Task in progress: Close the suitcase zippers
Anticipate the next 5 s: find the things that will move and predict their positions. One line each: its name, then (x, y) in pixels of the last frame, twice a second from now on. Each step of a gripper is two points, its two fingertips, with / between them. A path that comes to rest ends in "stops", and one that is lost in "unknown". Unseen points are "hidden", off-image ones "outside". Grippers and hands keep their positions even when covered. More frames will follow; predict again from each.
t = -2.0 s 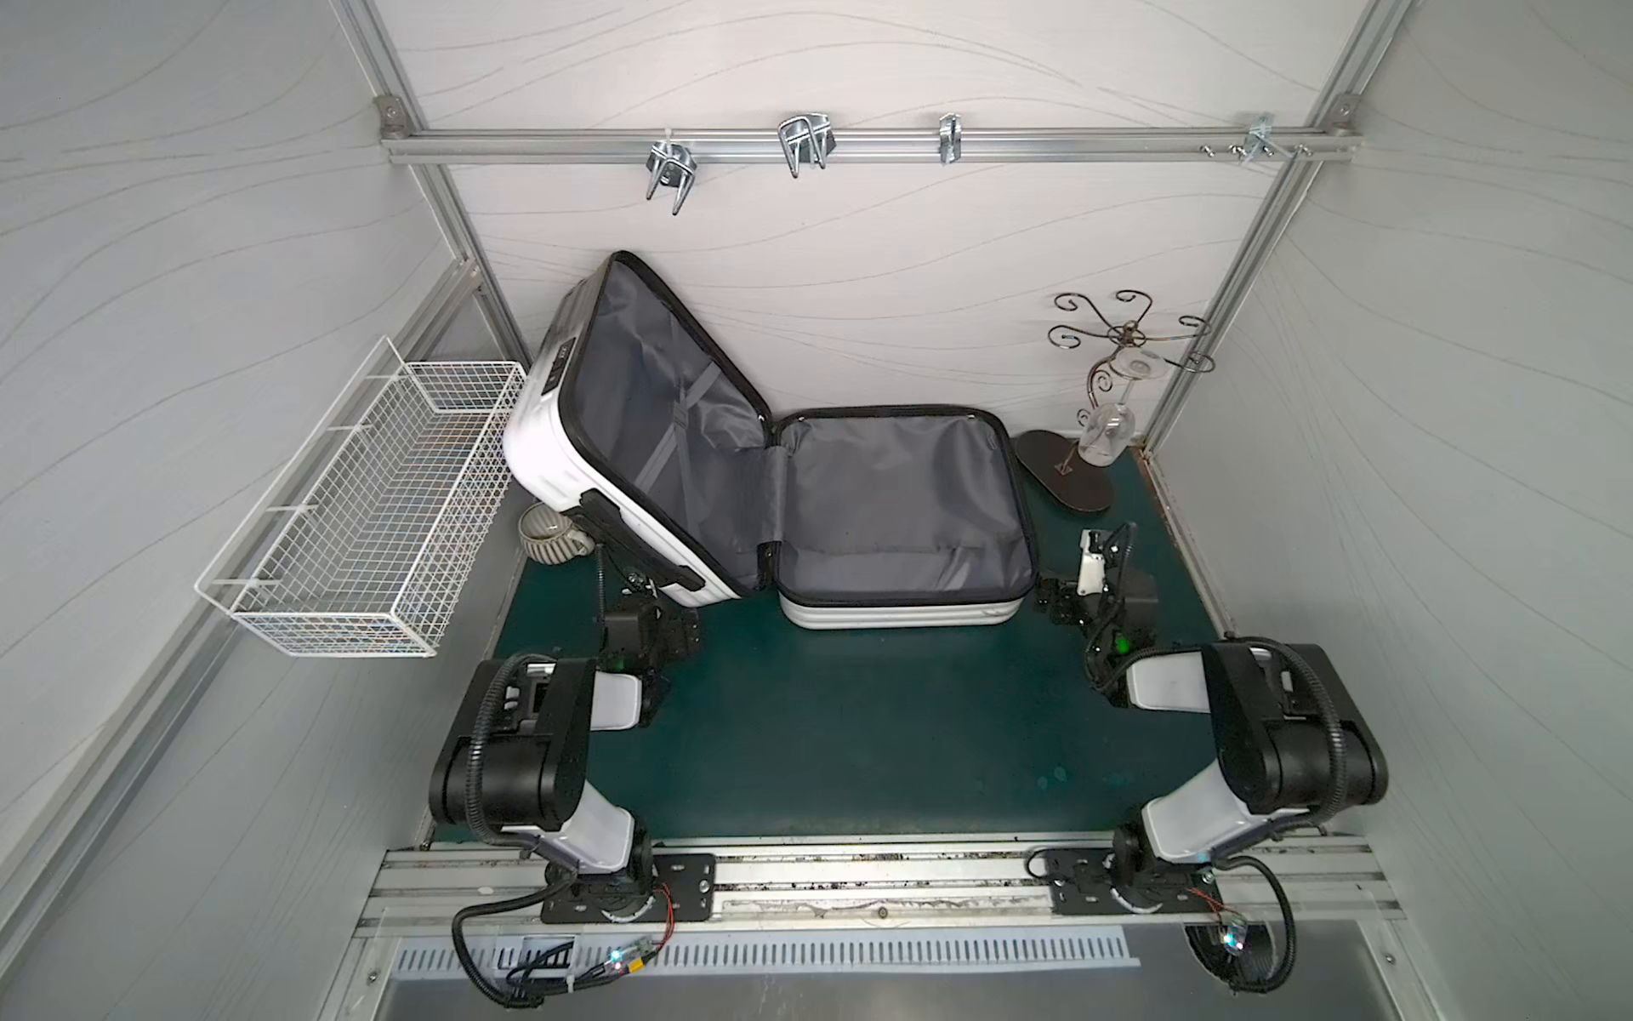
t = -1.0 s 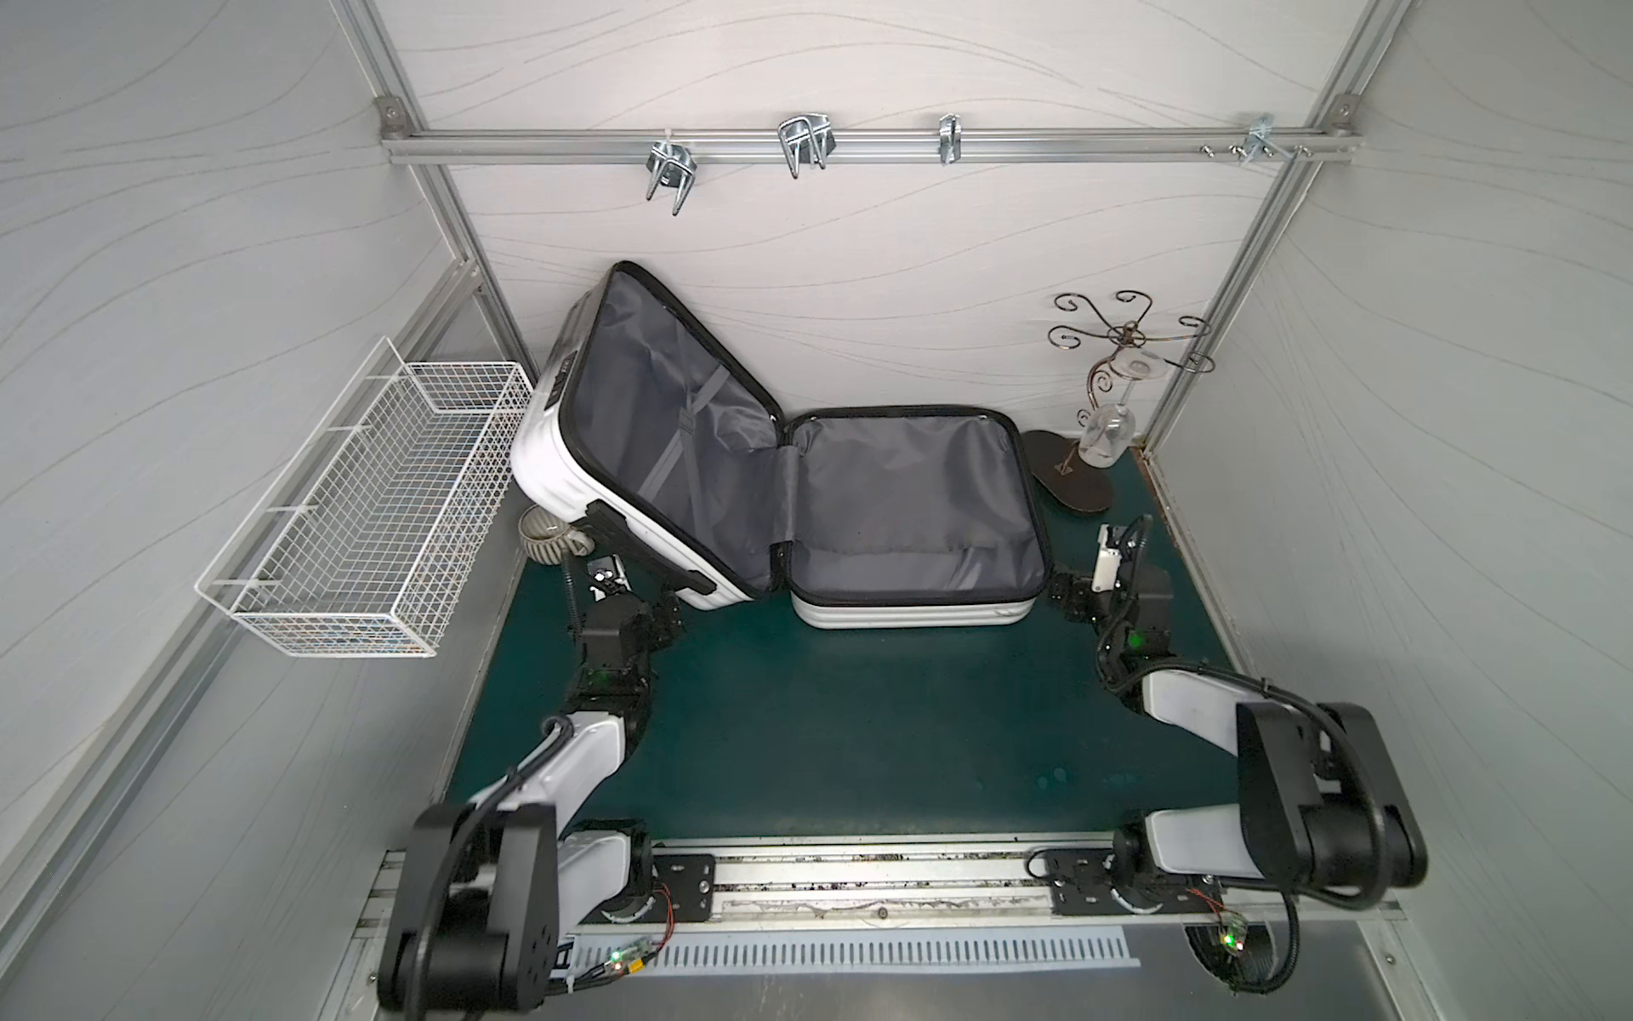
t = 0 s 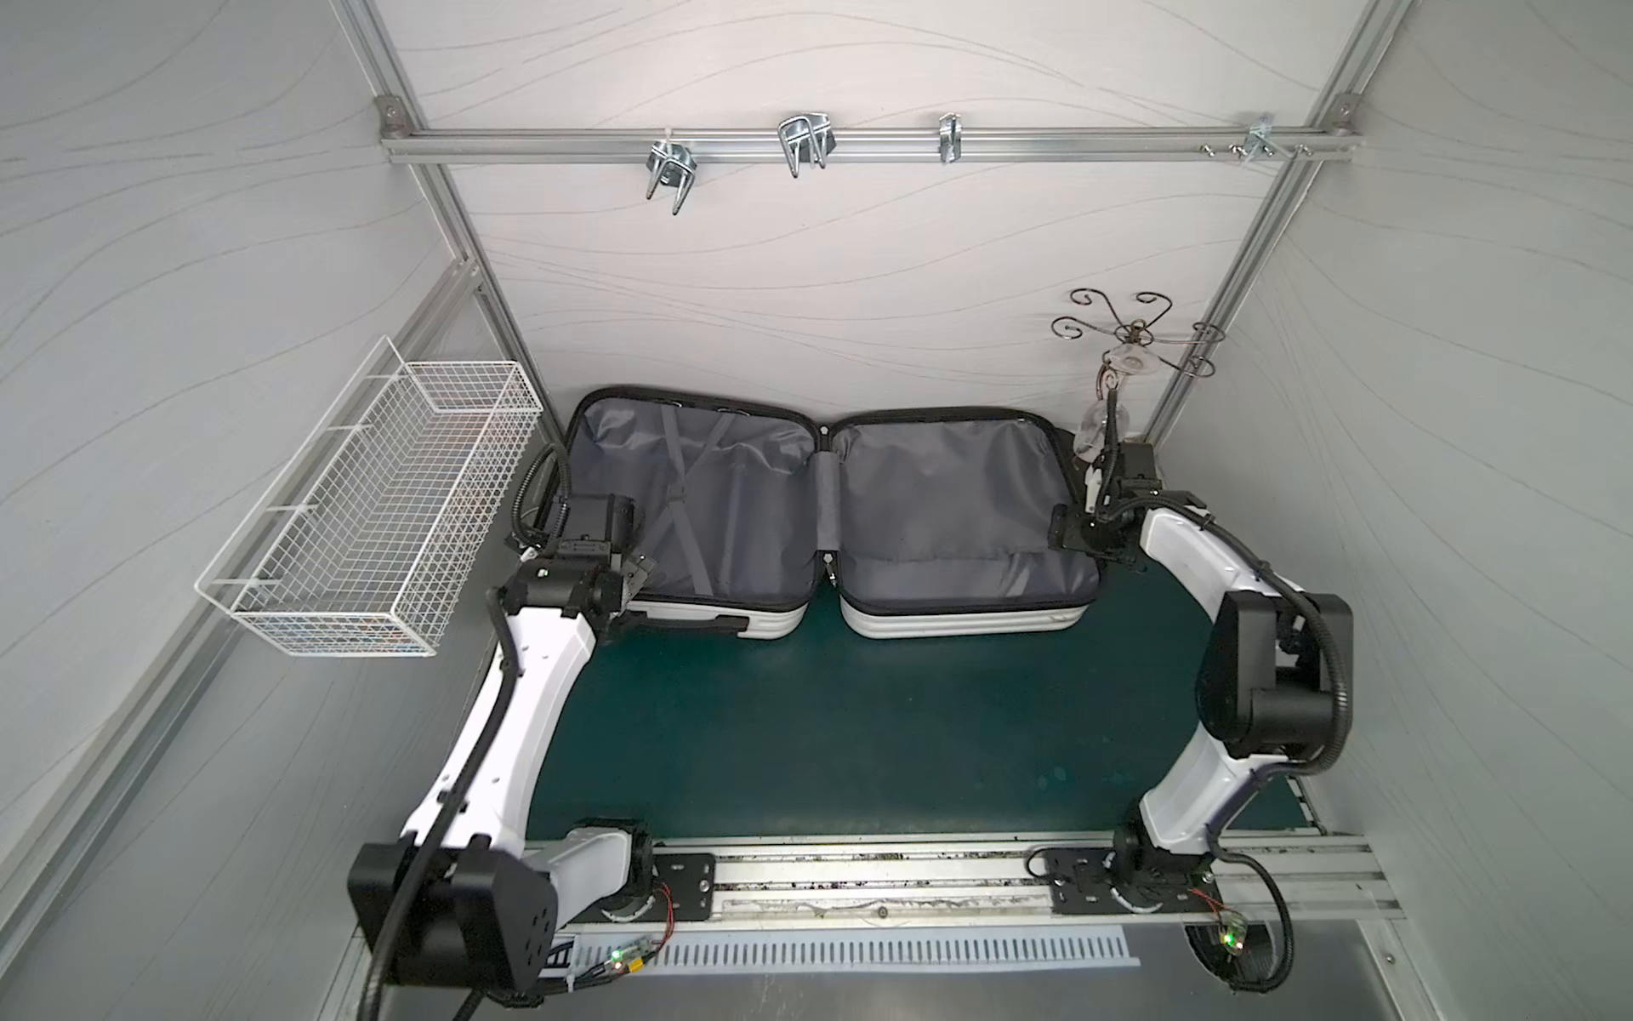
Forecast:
white and black suitcase: (824, 516) (824, 516) (823, 511) (822, 499) (850, 480) (901, 516) (908, 523) (870, 512) (863, 510) (870, 512) (934, 531)
left gripper: (638, 567)/(633, 587) (620, 567)/(615, 587) (629, 547)/(623, 569) (729, 515)/(721, 539) (954, 536)/(944, 556) (898, 490)/(883, 510) (719, 503)/(740, 544) (796, 541)/(789, 582) (755, 484)/(761, 512) (756, 479)/(764, 497) (827, 545)/(844, 568)
right gripper: (1054, 518)/(1051, 539) (1056, 528)/(1054, 549) (1067, 532)/(1064, 553) (1058, 543)/(1056, 564) (1018, 567)/(1016, 590) (1056, 544)/(1056, 567) (1031, 510)/(1044, 528) (979, 488)/(996, 504) (1010, 496)/(1030, 516) (976, 496)/(994, 509) (1042, 479)/(1060, 494)

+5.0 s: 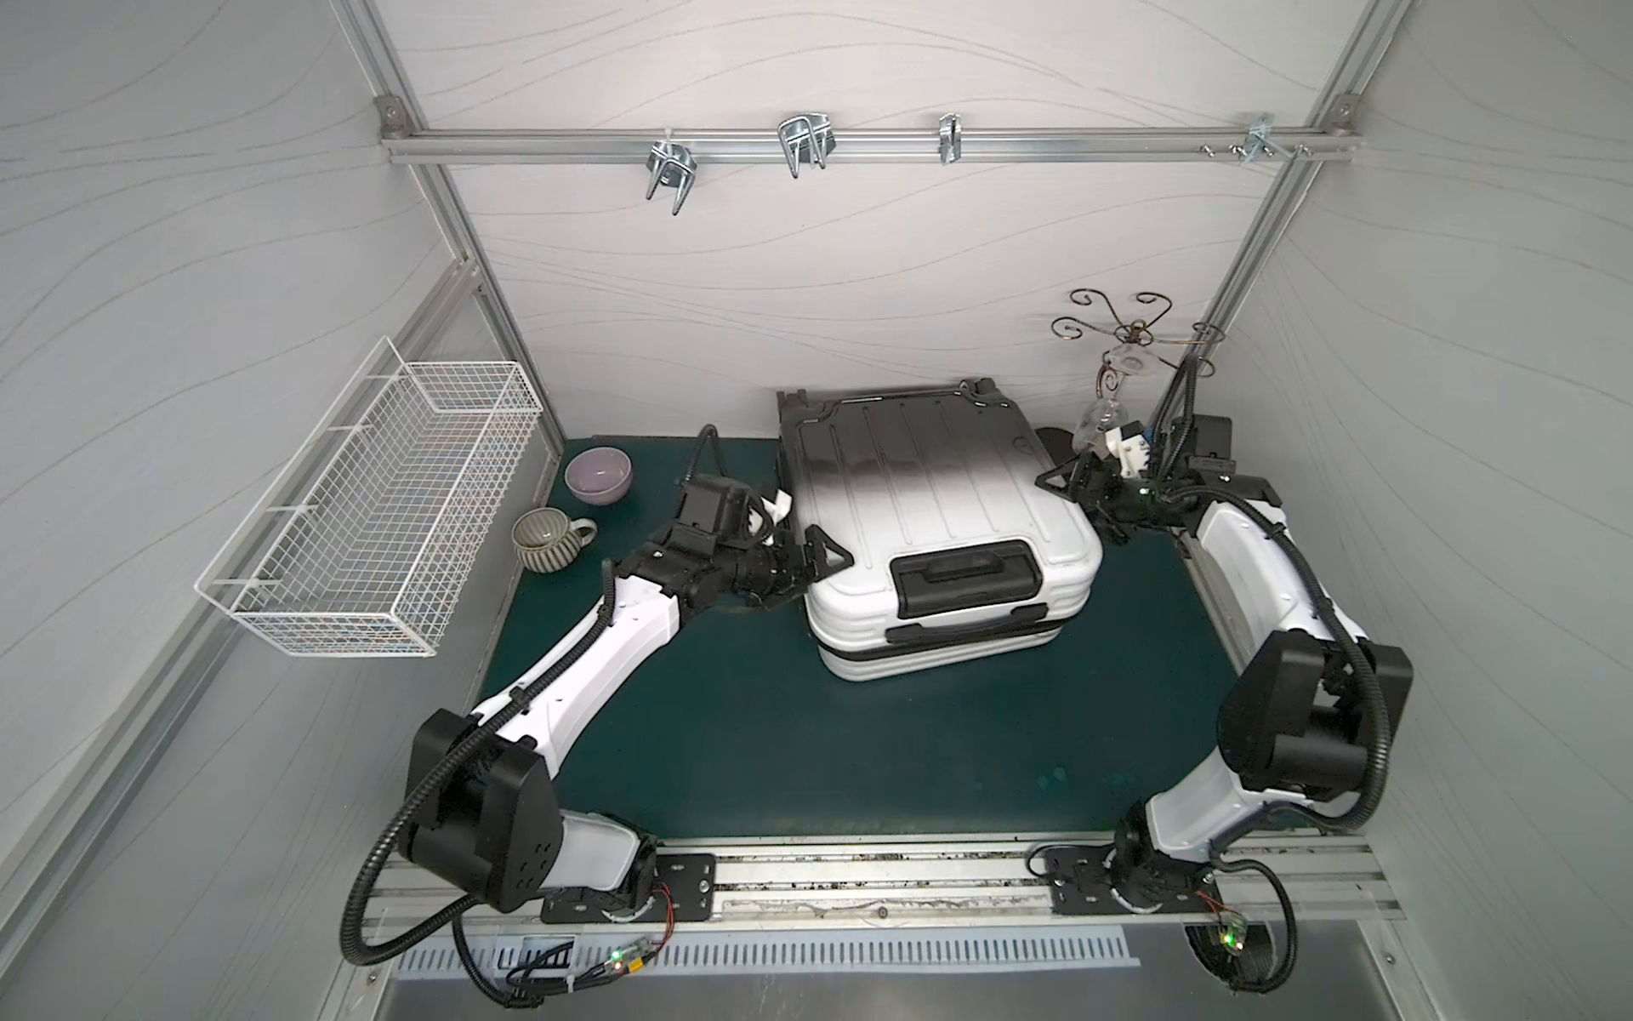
left gripper: (832, 539)/(850, 562) (763, 638)/(766, 666) (807, 644)/(808, 662) (819, 641)/(819, 654) (807, 638)/(807, 649) (804, 657)/(804, 665) stops
right gripper: (1036, 477)/(1054, 493) (1133, 503)/(1146, 521) (1115, 513)/(1128, 531) (1108, 513)/(1120, 531) (1105, 518)/(1115, 536) (1002, 590)/(1020, 615) (987, 619)/(1004, 642) (979, 646)/(994, 664) (968, 668)/(980, 683) (936, 658)/(947, 672) (904, 649)/(913, 661)

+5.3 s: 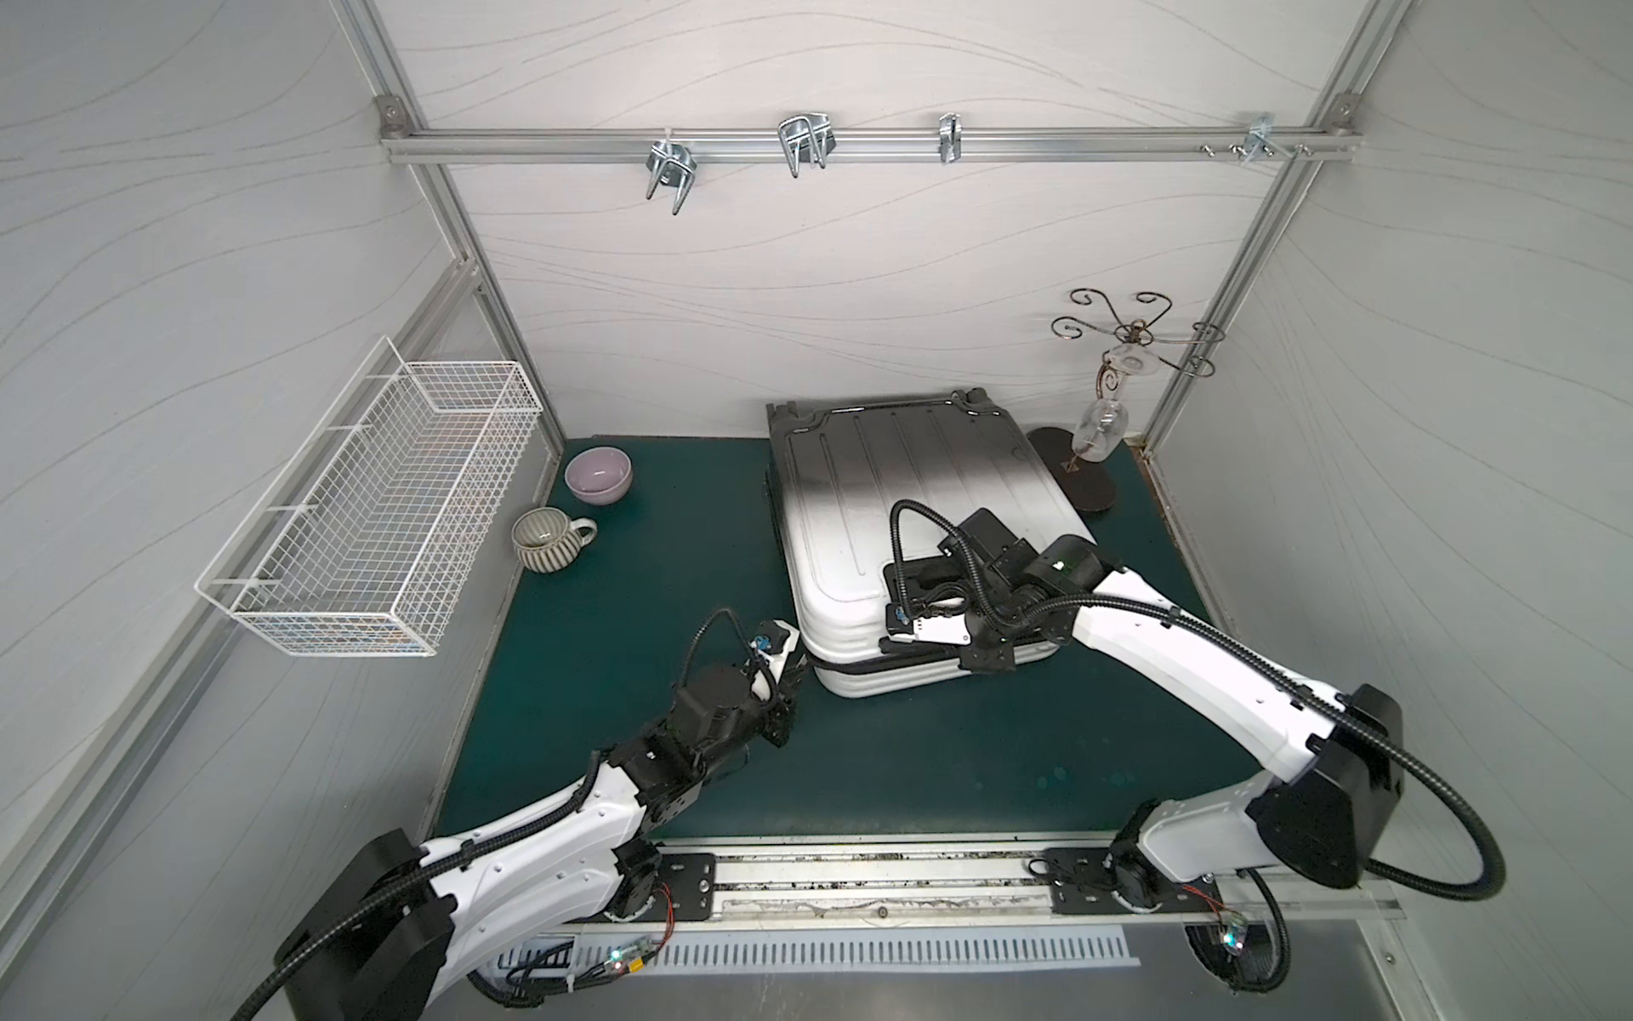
white and black suitcase: (924, 541) (925, 537) (922, 532) (919, 528) (920, 519) (921, 516) (921, 516) (921, 512) (918, 506) (914, 499) (907, 492)
left gripper: (806, 664)/(809, 671) (806, 661)/(808, 670) (828, 671)/(830, 682) (892, 682)/(897, 695) (908, 687)/(907, 702) (923, 667)/(914, 682) (940, 642)/(930, 656) (949, 624)/(937, 636) (942, 606)/(930, 618) (930, 588)/(918, 601) (921, 572)/(908, 585)
right gripper: (883, 643)/(890, 653) (874, 634)/(881, 644) (868, 631)/(876, 641) (861, 626)/(870, 636) (957, 621)/(966, 640) (999, 654)/(1006, 679) (983, 683)/(993, 710) (941, 686)/(952, 710) (903, 654)/(912, 671) (884, 621)/(890, 630) (875, 603)/(880, 611)

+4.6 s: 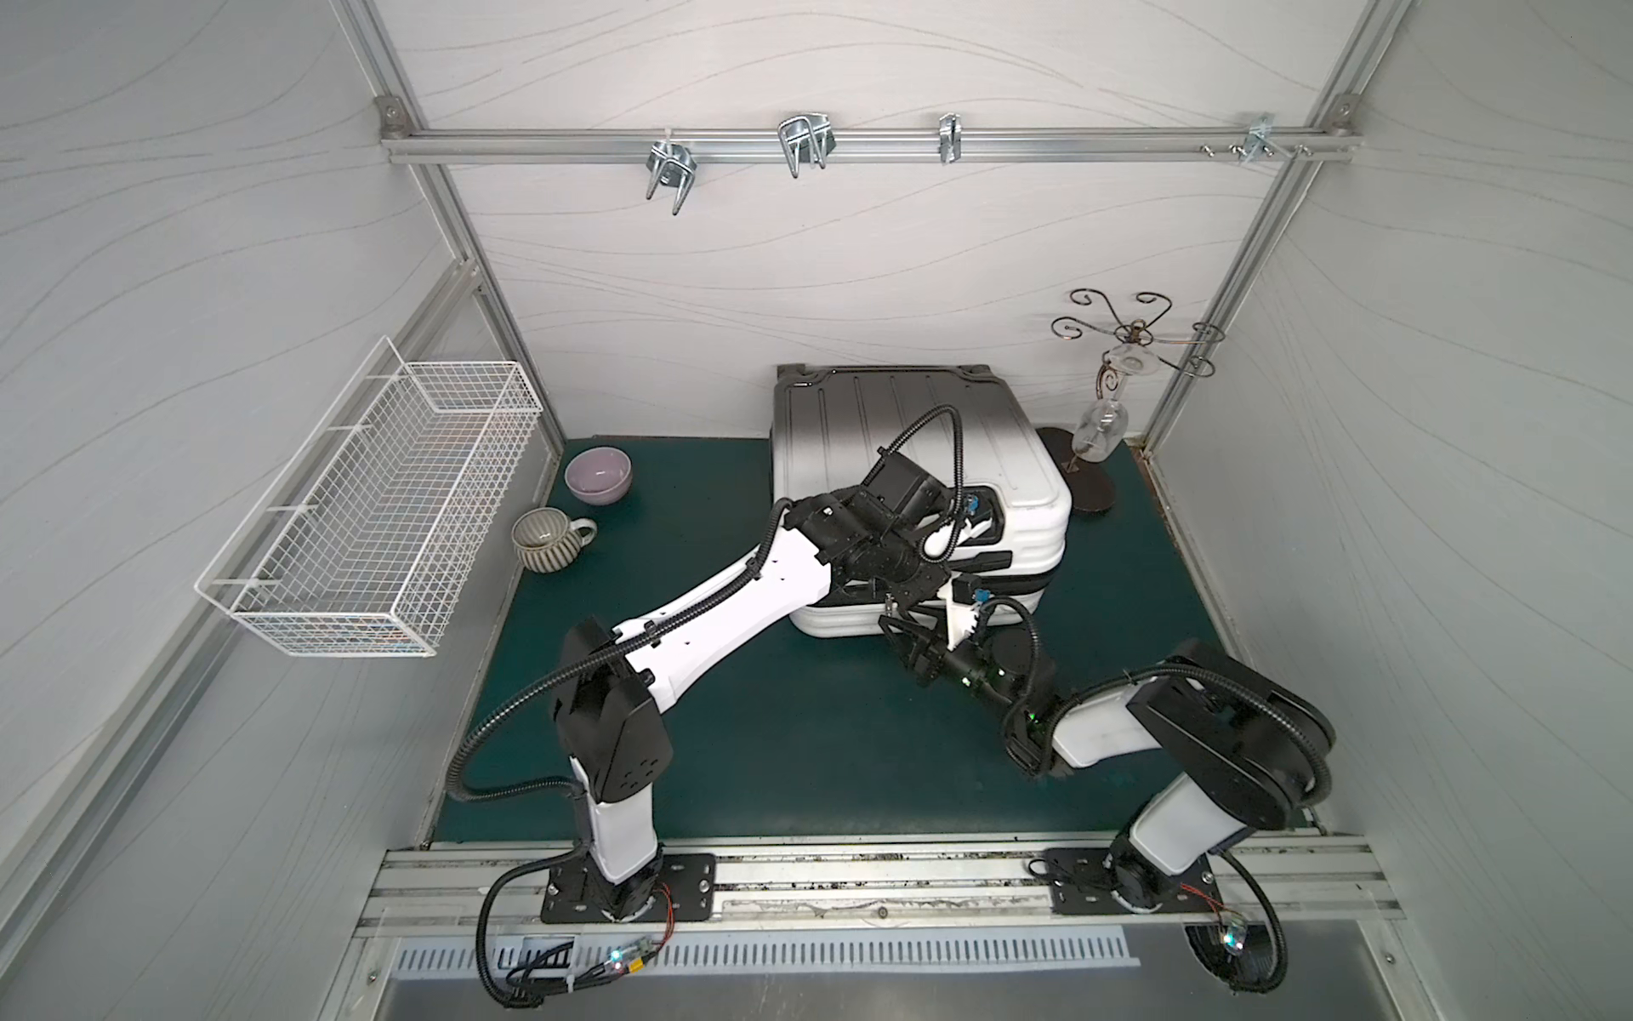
left gripper: (929, 585)/(916, 597) (919, 569)/(906, 582) (919, 572)/(906, 585) (929, 573)/(916, 586) (939, 574)/(926, 587) (939, 574)/(926, 587) (952, 590)/(939, 602) (914, 615)/(898, 628) (922, 591)/(905, 608) (896, 628)/(880, 641) (896, 628)/(880, 641)
right gripper: (883, 618)/(888, 625) (873, 600)/(878, 607) (870, 602)/(875, 610) (880, 607)/(885, 615) (890, 613)/(896, 620) (888, 610)/(893, 618) (954, 615)/(957, 623) (1005, 610)/(1008, 620) (924, 650)/(931, 667) (916, 654)/(920, 667) (914, 646)/(916, 656)

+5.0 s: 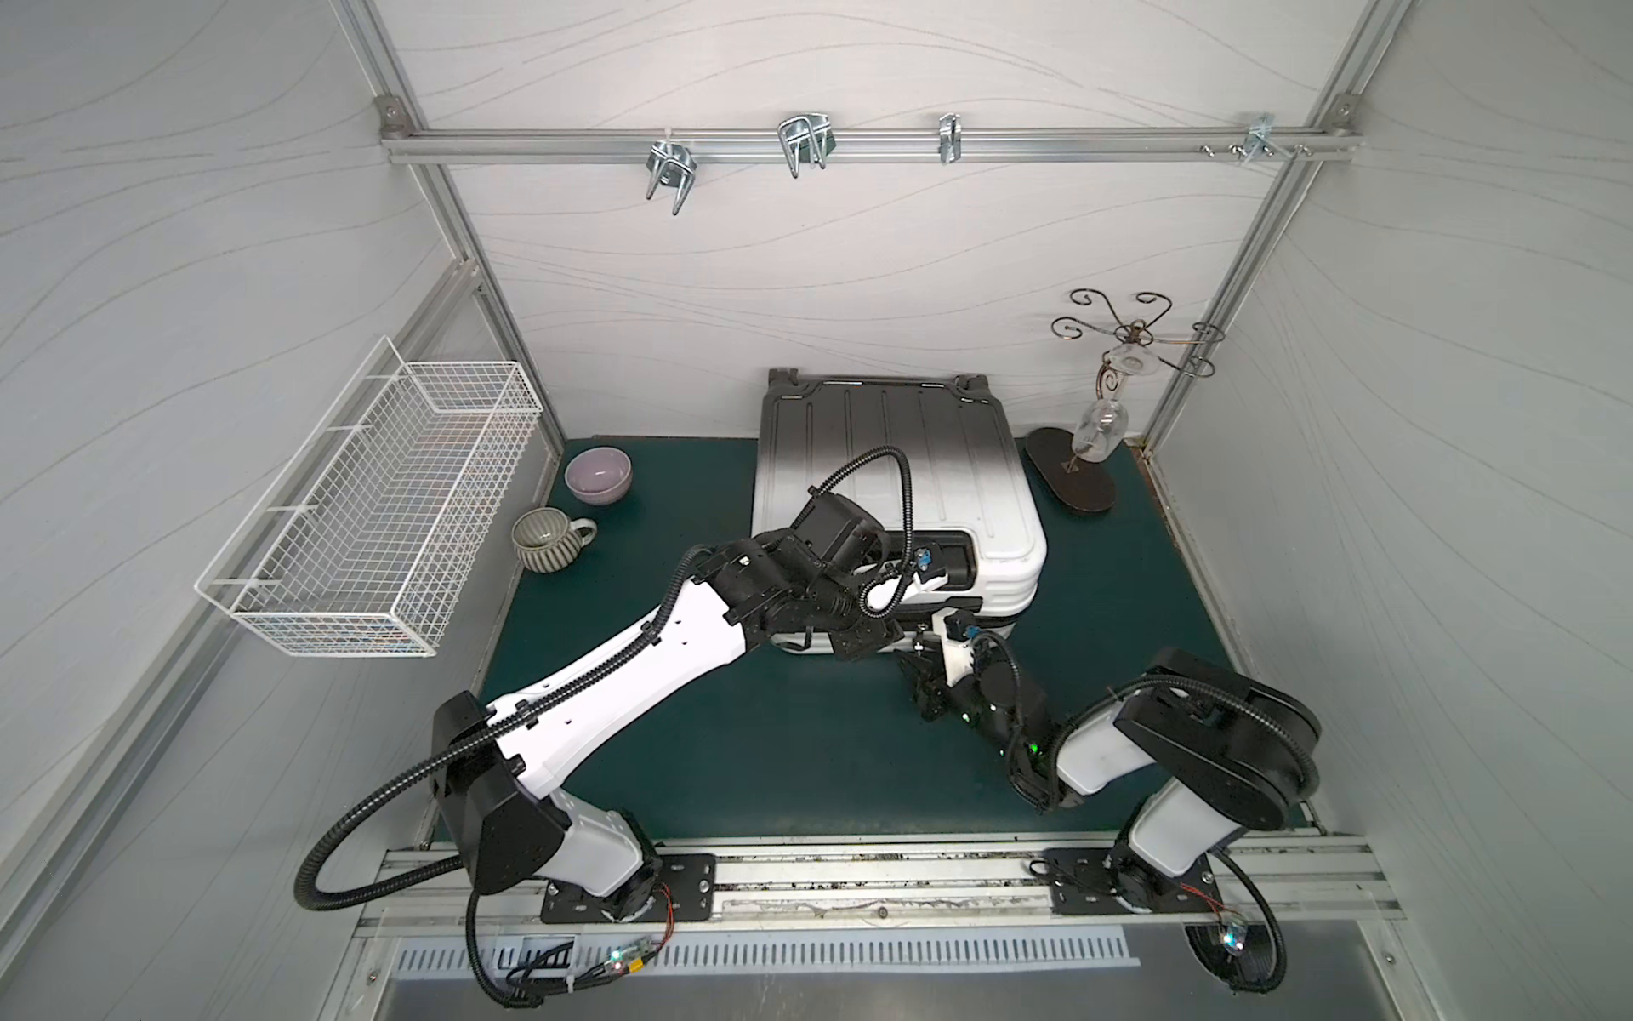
white and black suitcase: (896, 513) (896, 513) (898, 513) (898, 513) (901, 513) (852, 508) (850, 513) stops
left gripper: (896, 628)/(880, 641) (896, 628)/(880, 641) (911, 641)/(898, 653) (926, 651)/(914, 661) (923, 638)/(911, 648) (852, 628)/(840, 638) (857, 630)/(845, 641) stops
right gripper: (914, 646)/(916, 656) (911, 633)/(916, 641) (921, 638)/(926, 648) (931, 651)/(936, 661) (947, 643)/(952, 653) (1025, 610)/(1028, 626) (931, 679)/(936, 697) (898, 638)/(901, 651) (898, 646)/(903, 656) (907, 636)/(912, 644) (964, 627)/(966, 635)

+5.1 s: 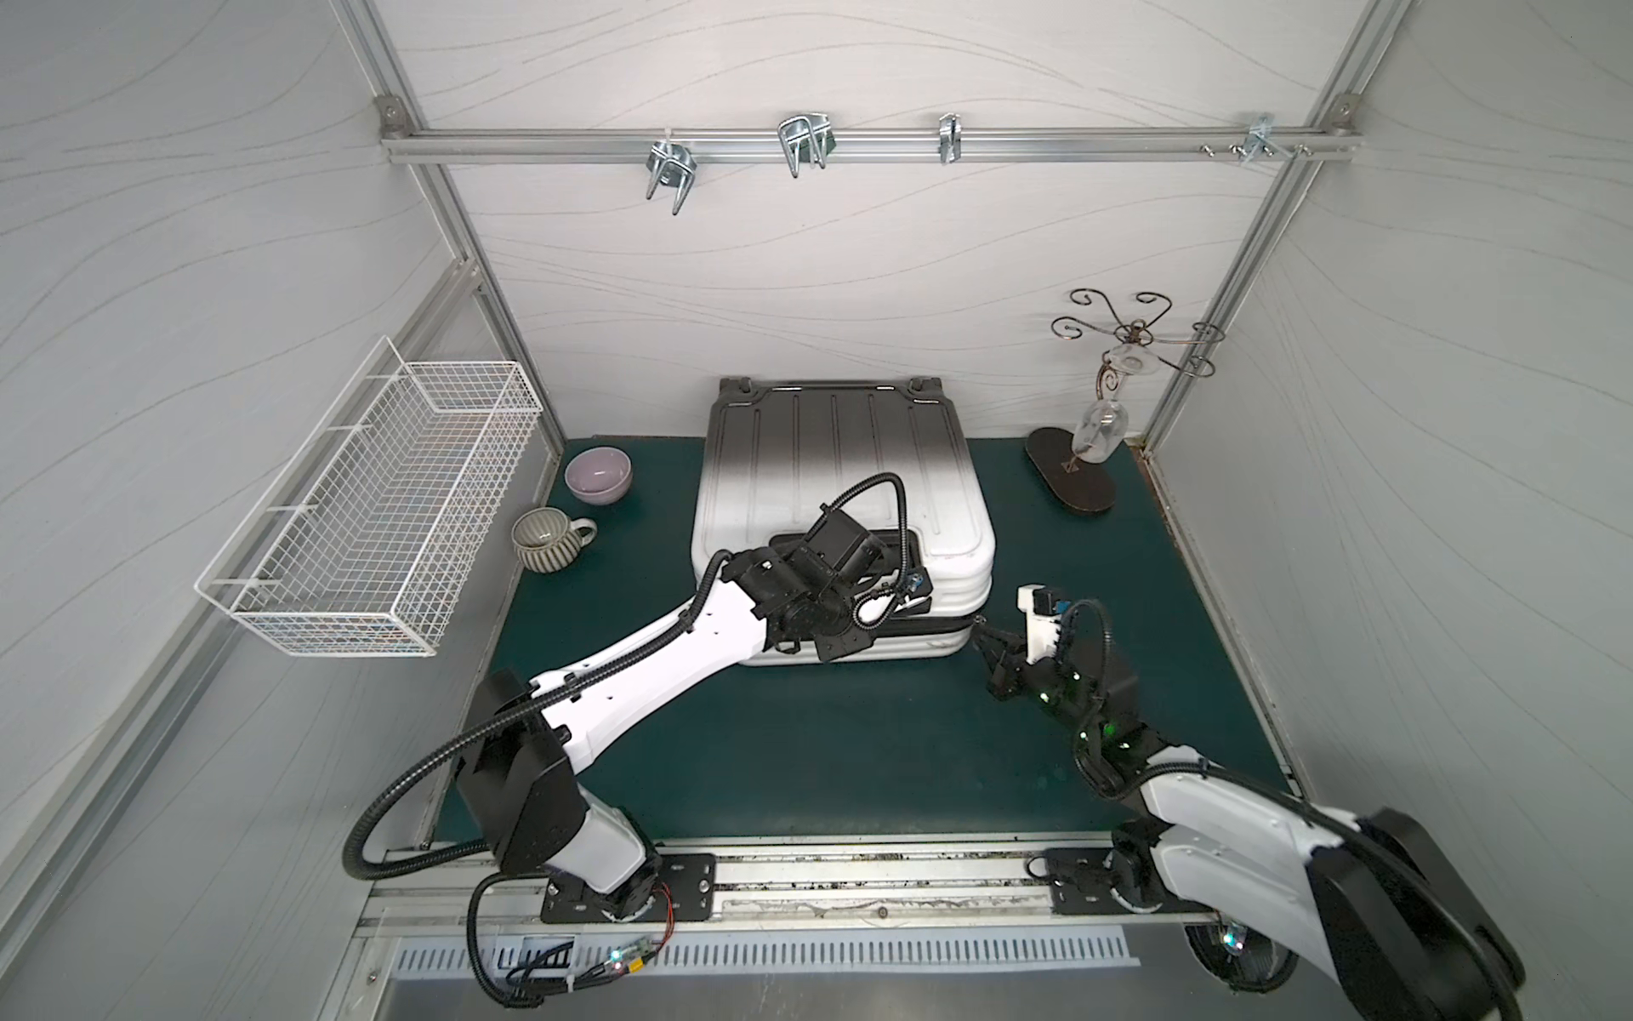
white and black suitcase: (842, 521) (806, 549) (788, 544) (780, 546) (775, 556) (769, 573) (759, 588) (776, 590) (844, 606) (860, 606) (860, 595)
left gripper: (867, 636)/(855, 646) (801, 694)/(788, 704) (778, 679)/(766, 689) (766, 683)/(753, 693) (762, 703)/(749, 714) (761, 734)/(747, 747) (752, 770)/(737, 781) (786, 754)/(759, 766) (798, 640)/(776, 659) (725, 658)/(701, 676) (727, 625)/(706, 645)
right gripper: (975, 625)/(977, 633) (1021, 572)/(1023, 585) (942, 641)/(947, 656) (913, 675)/(917, 686) (909, 660)/(912, 669) (919, 624)/(922, 632) (918, 568)/(921, 576) (936, 539)/(938, 548) (1011, 597)/(1013, 612) (1029, 619)/(1031, 635) (1031, 632)/(1033, 647)

